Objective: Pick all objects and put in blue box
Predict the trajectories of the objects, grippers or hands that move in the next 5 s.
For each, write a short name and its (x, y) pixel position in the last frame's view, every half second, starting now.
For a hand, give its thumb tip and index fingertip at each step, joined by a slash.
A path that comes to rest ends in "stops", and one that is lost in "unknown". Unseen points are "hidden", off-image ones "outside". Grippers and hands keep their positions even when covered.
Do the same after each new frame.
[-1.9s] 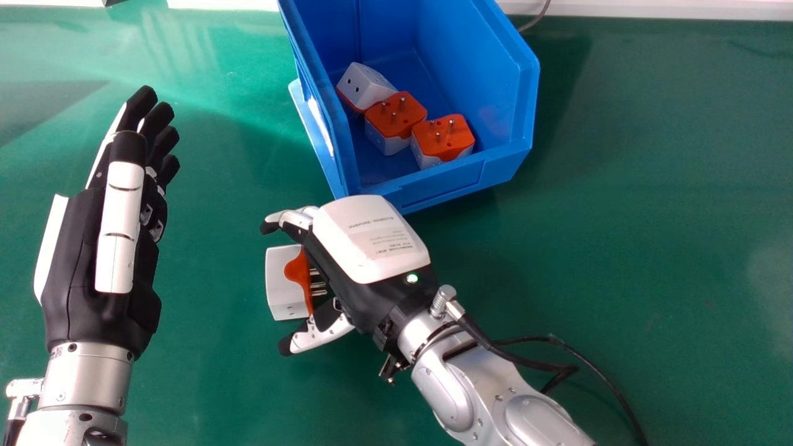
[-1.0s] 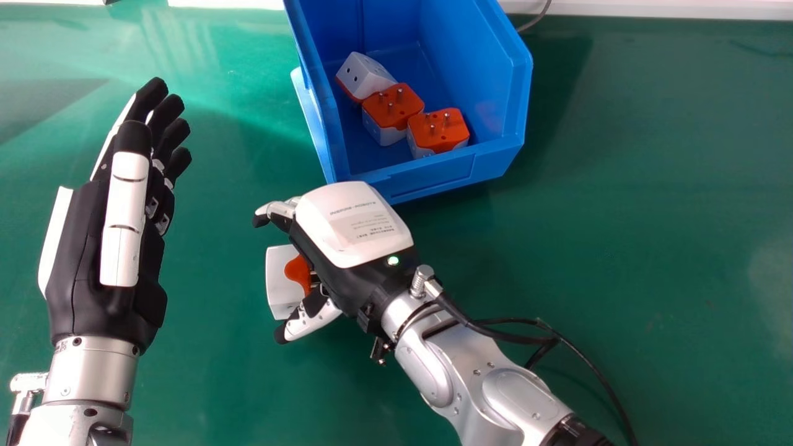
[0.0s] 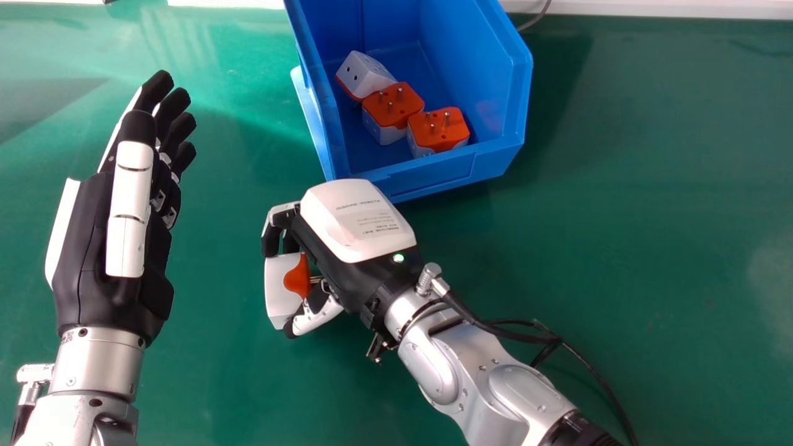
white and orange plug adapter: (290, 289) (290, 289) (285, 289) (283, 300) (286, 304) (303, 303) (319, 302) (353, 288) (384, 230) (392, 136) (385, 88)
left robot hand: (139, 114)/(162, 74) (135, 109)/(161, 68) (136, 104)/(162, 64) (141, 101)/(166, 61) (141, 96)/(166, 56) (141, 87)/(165, 47) (141, 79)/(164, 38) (144, 79)/(164, 39) (148, 84)/(167, 44) (148, 88)/(167, 47) (149, 91)/(166, 49)
right robot hand: (290, 331)/(270, 251) (290, 331)/(271, 251) (284, 333)/(265, 256) (283, 347)/(263, 267) (286, 353)/(266, 267) (301, 355)/(283, 264) (317, 356)/(300, 260) (349, 344)/(333, 242) (378, 288)/(365, 179) (383, 194)/(376, 82) (374, 140)/(372, 36)

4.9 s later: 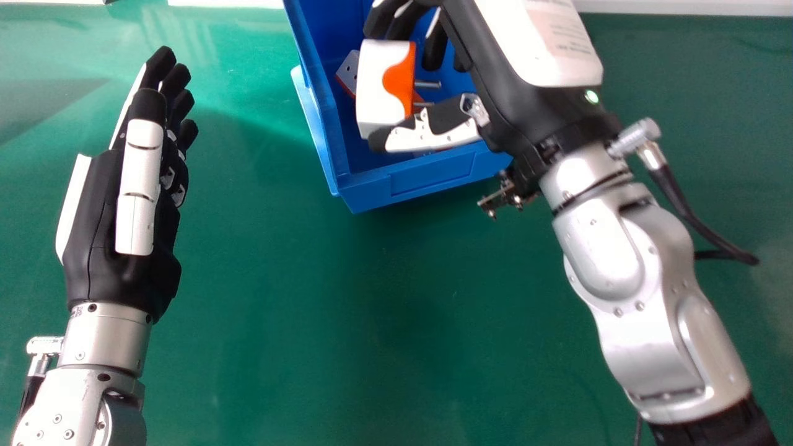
white and orange plug adapter: (387, 87) (380, 91) (384, 115) (392, 122) (400, 113) (408, 110) (413, 106) (413, 96) (410, 83) (408, 95) (409, 113)
left robot hand: (149, 92)/(166, 50) (148, 88)/(167, 46) (145, 84)/(166, 43) (147, 77)/(170, 36) (148, 74)/(172, 33) (150, 70)/(176, 30) (150, 66)/(178, 25) (147, 69)/(174, 29) (144, 71)/(172, 31) (138, 68)/(169, 27) (138, 69)/(160, 27)
right robot hand: (375, 141)/(372, 33) (368, 135)/(371, 44) (374, 154)/(377, 76) (381, 159)/(384, 85) (388, 149)/(394, 79) (396, 146)/(403, 75) (400, 143)/(408, 70) (399, 134)/(408, 59) (394, 123)/(406, 47) (392, 131)/(406, 61) (395, 141)/(408, 52)

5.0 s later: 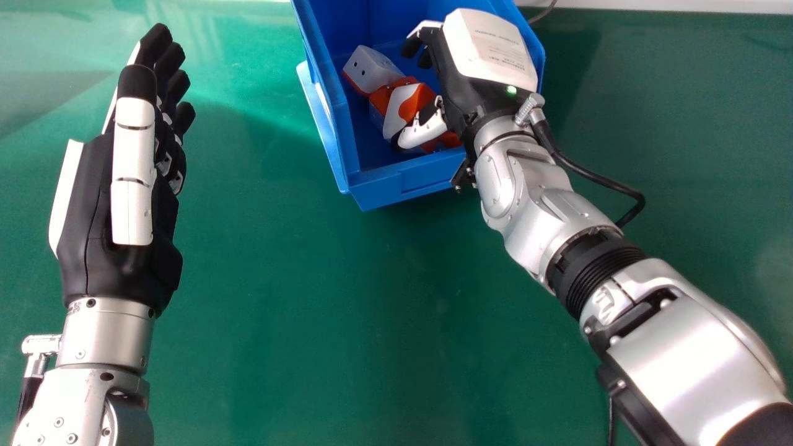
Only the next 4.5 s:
white and orange plug adapter: (409, 113) (396, 123) (382, 133) (373, 140) (372, 142) stops
left robot hand: (138, 69)/(160, 27) (142, 74)/(165, 32) (147, 78)/(169, 36) (152, 85)/(173, 42) (156, 95)/(176, 51) (160, 105)/(178, 60) (157, 118)/(179, 77) (150, 124)/(174, 83) (148, 148)/(159, 112) (150, 182)/(144, 152)
right robot hand: (395, 141)/(408, 52) (389, 130)/(406, 34) (383, 119)/(404, 17) (392, 128)/(419, 22) (425, 167)/(461, 63) (457, 205)/(503, 103) (591, 171)/(582, 104) (649, 178)/(617, 113) (671, 182)/(639, 118) (674, 170)/(650, 113)

